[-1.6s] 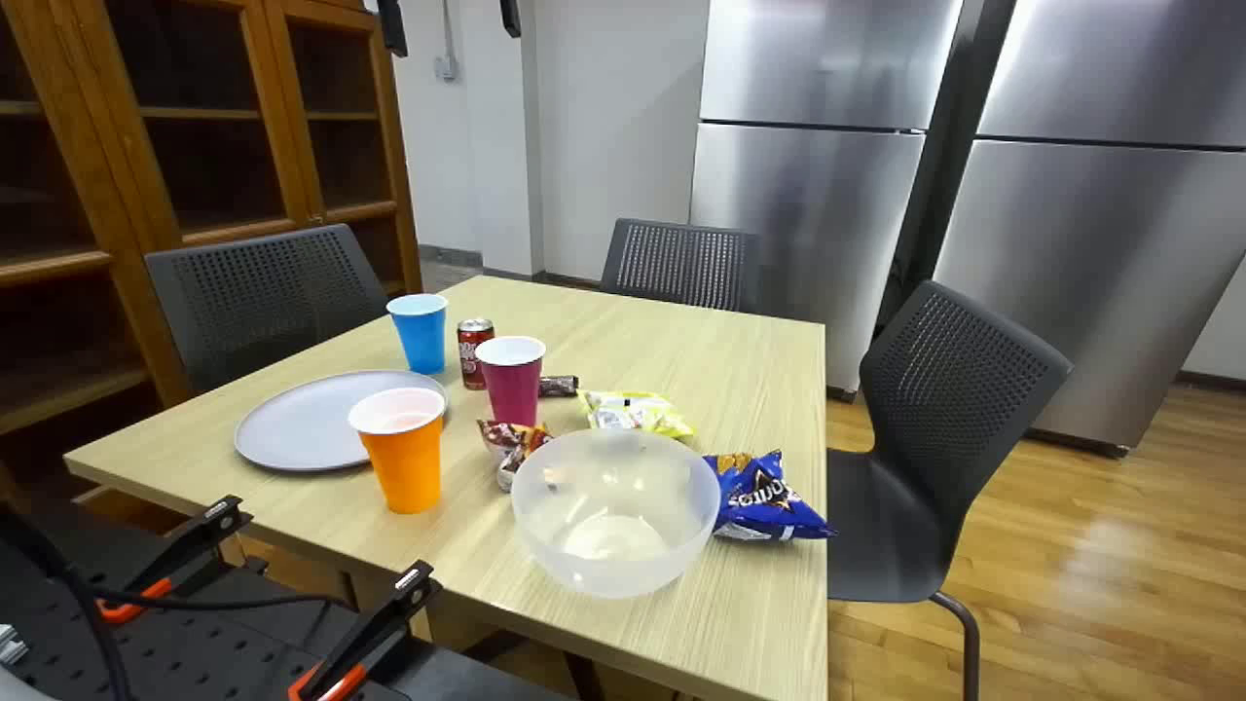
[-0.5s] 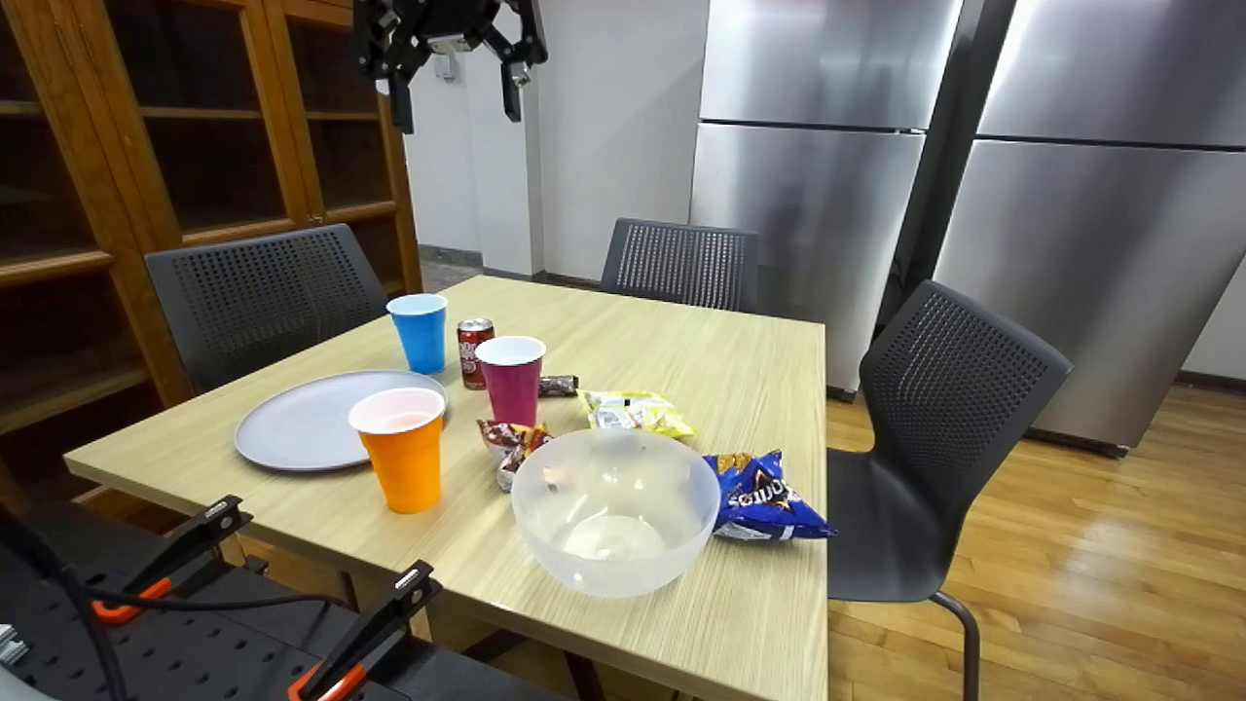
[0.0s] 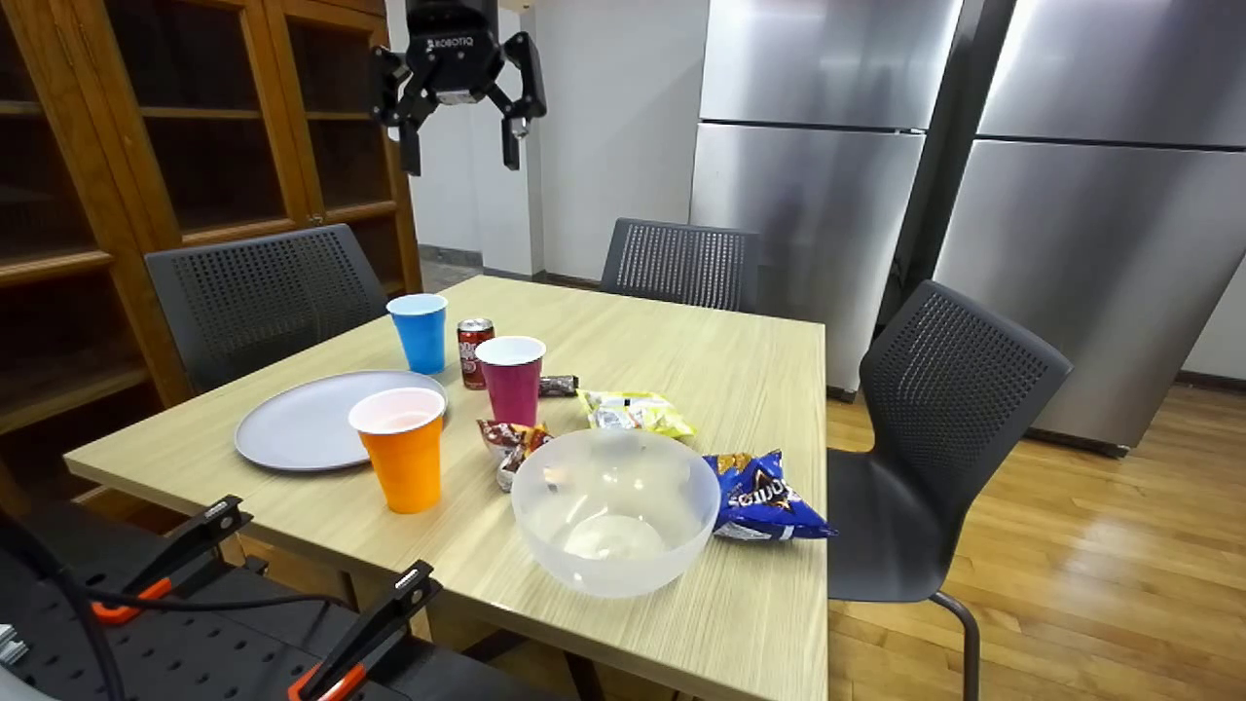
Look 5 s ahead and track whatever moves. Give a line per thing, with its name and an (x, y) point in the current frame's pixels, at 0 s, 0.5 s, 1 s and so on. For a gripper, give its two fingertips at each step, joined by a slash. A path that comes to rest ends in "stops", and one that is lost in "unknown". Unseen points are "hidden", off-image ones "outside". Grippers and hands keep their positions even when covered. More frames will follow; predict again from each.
gripper: (512, 168)/(418, 173) (515, 209)/(430, 211) (521, 242)/(446, 244) (519, 272)/(451, 273) (524, 296)/(461, 295) (540, 315)/(482, 313) (561, 336)/(507, 334) (569, 347)/(515, 345) (559, 351)/(507, 344) (552, 368)/(505, 357) (545, 387)/(508, 375)

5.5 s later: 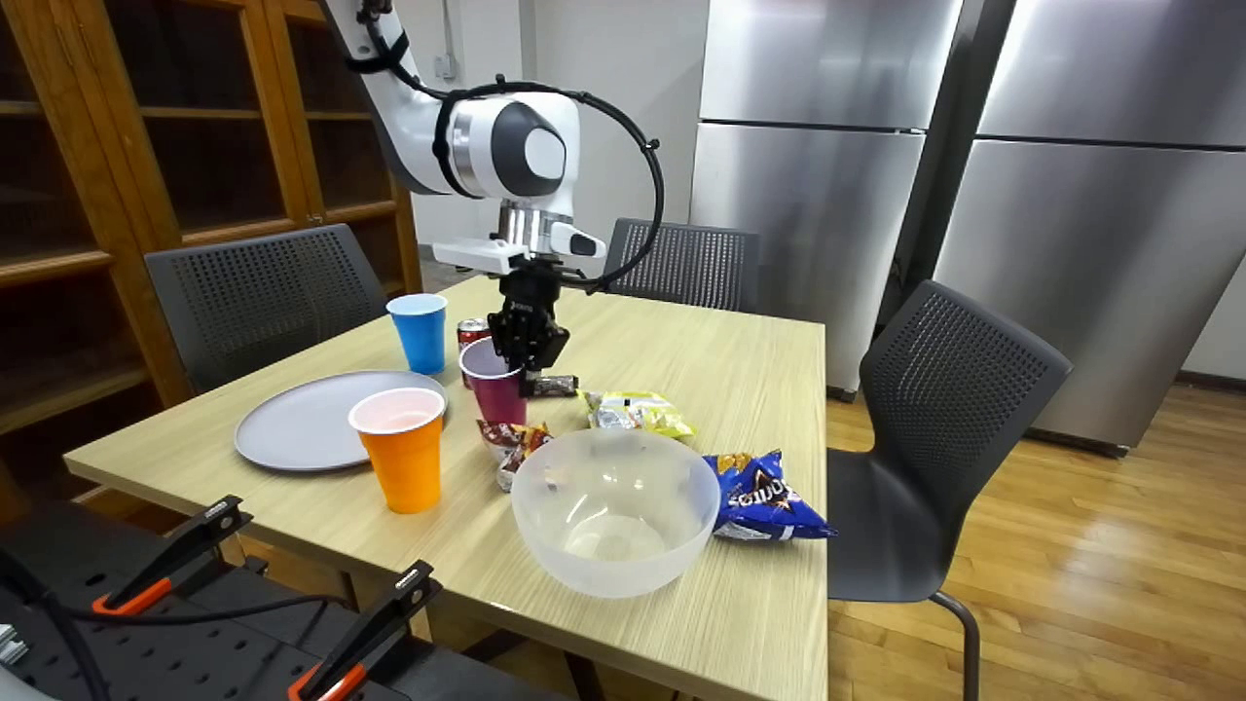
magenta plastic cup: (496, 384) (490, 384) (472, 382) (443, 372) (392, 364) (350, 366) (313, 371) (278, 376) stops
gripper: (527, 397)/(515, 393) (512, 393)/(509, 392) (492, 386)/(489, 385) (463, 370)/(460, 369) (418, 364)/(414, 363) (355, 359)/(351, 358) (311, 364)/(307, 363) (301, 370)/(298, 370) (299, 368)/(288, 367) (319, 355)/(276, 348) (339, 322)/(285, 311)

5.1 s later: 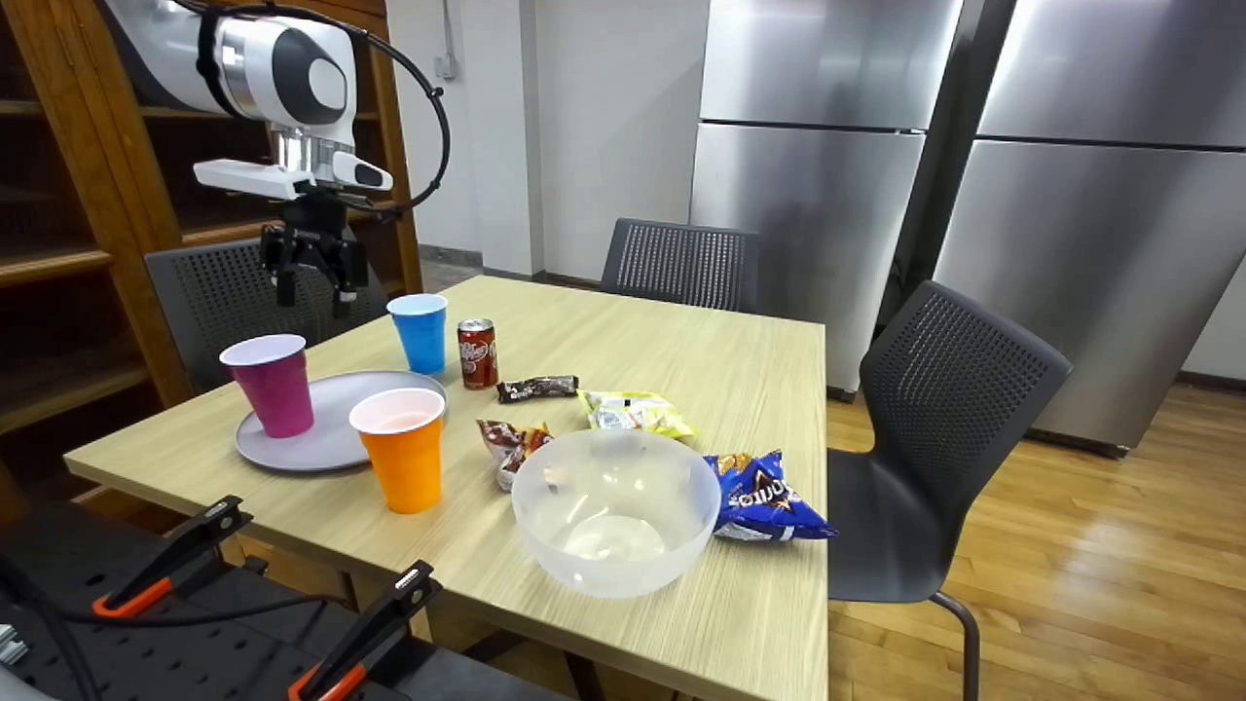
gripper: (342, 318)/(288, 306) (355, 304)/(311, 289) (372, 297)/(343, 277) (385, 311)/(368, 289) (401, 317)/(393, 295) (410, 322)/(406, 300) (412, 332)/(410, 311) (413, 334)/(411, 325) (412, 328)/(411, 327) (405, 317)/(404, 316) (398, 313)/(398, 312)

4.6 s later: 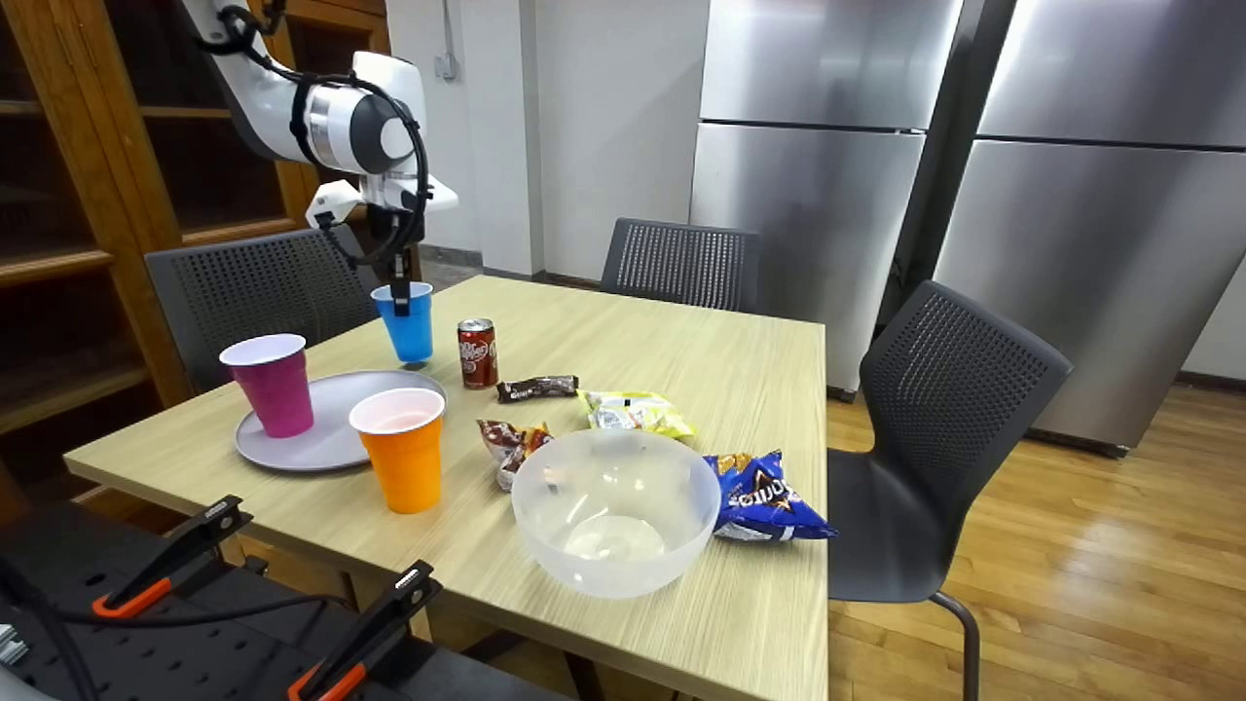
blue plastic cup: (407, 321) (400, 319) (390, 333) (380, 348) (370, 362) stops
gripper: (403, 315)/(403, 313) (397, 314)/(396, 312) (382, 329)/(381, 327) (372, 345)/(371, 344) (369, 350)/(367, 345) (371, 347)/(362, 326) (365, 334)/(351, 307) (370, 341)/(355, 312) (381, 354)/(367, 322) (389, 378)/(377, 342) (414, 394)/(394, 362)

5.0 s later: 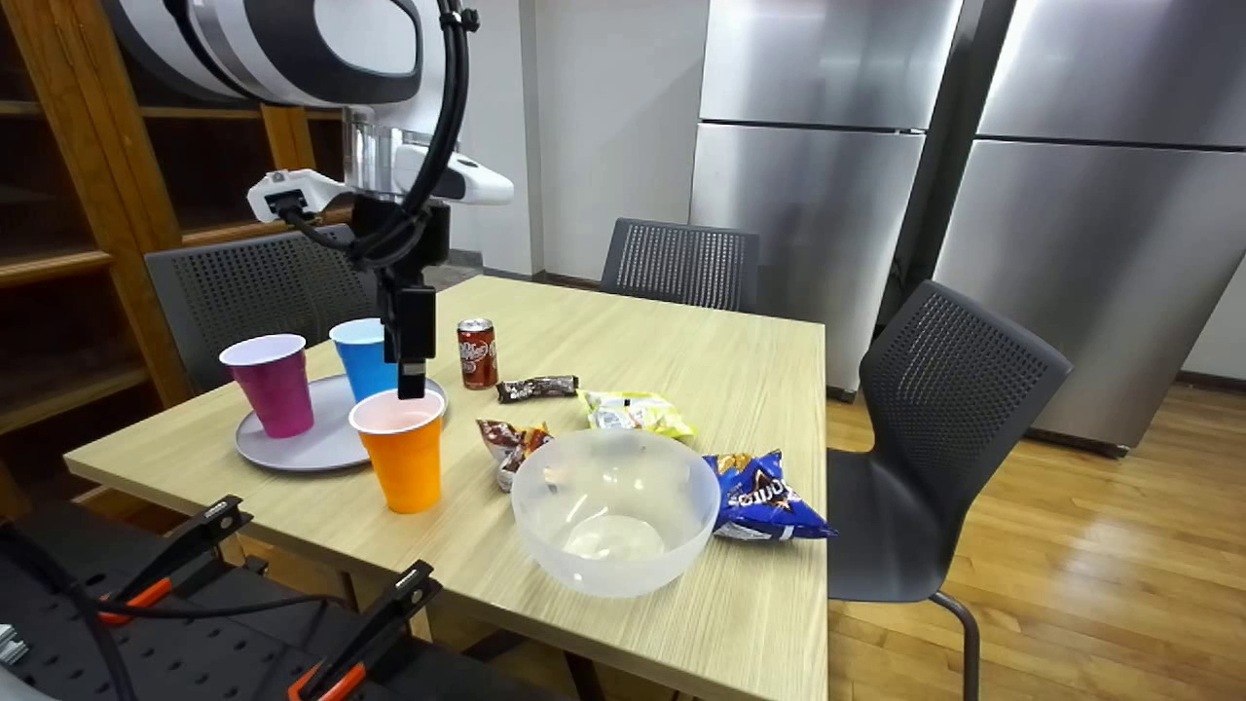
orange plastic cup: (403, 448) (403, 448) (403, 448) (403, 448) (404, 446) (405, 442) (406, 434) (396, 406) (372, 391) (354, 389) (337, 388)
gripper: (414, 394)/(394, 362) (398, 428)/(377, 397) (395, 451)/(373, 418) (407, 455)/(387, 423) (408, 450)/(401, 436) (408, 438)/(407, 437) (407, 423)/(406, 421) (398, 392)/(397, 391) (369, 377)/(367, 375) (342, 370)/(341, 369) (339, 374)/(337, 372)

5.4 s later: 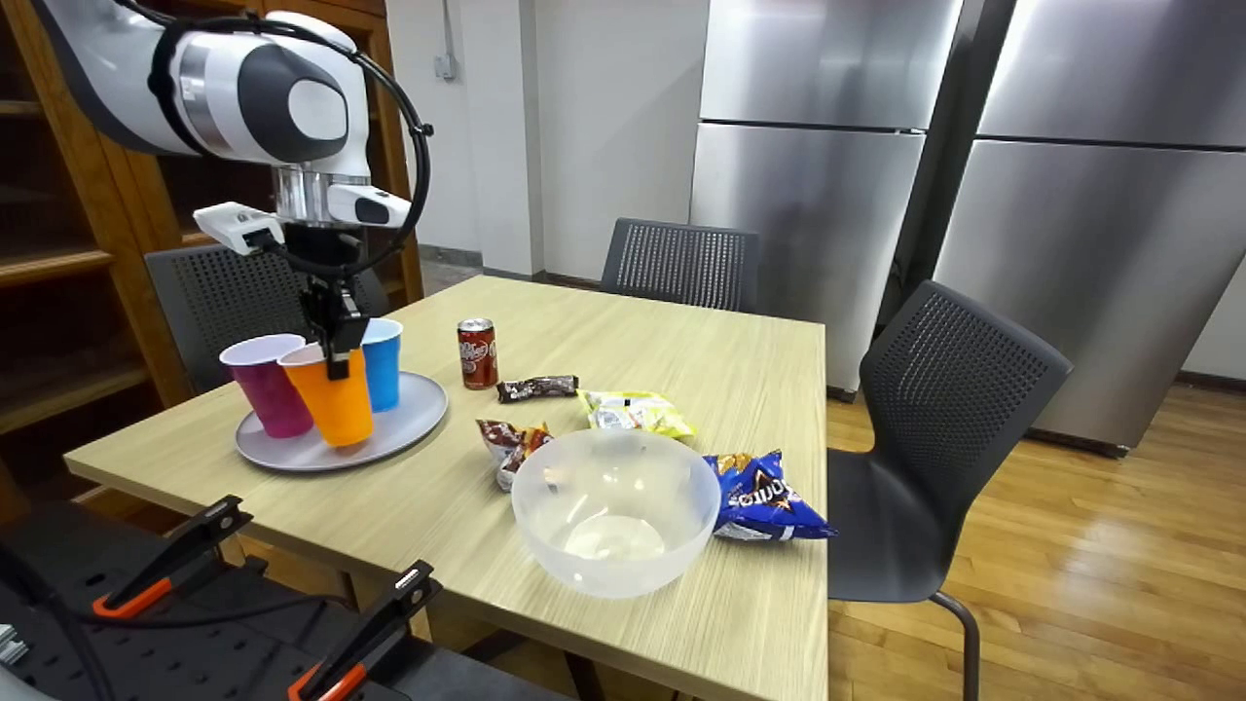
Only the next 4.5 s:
gripper: (339, 377)/(337, 376) (345, 378)/(342, 376) (357, 381)/(338, 369) (372, 371)/(339, 350) (390, 347)/(359, 326) (408, 338)/(383, 315) (456, 329)/(434, 305) (519, 324)/(497, 300) (568, 325)/(544, 302) (596, 337)/(574, 315)

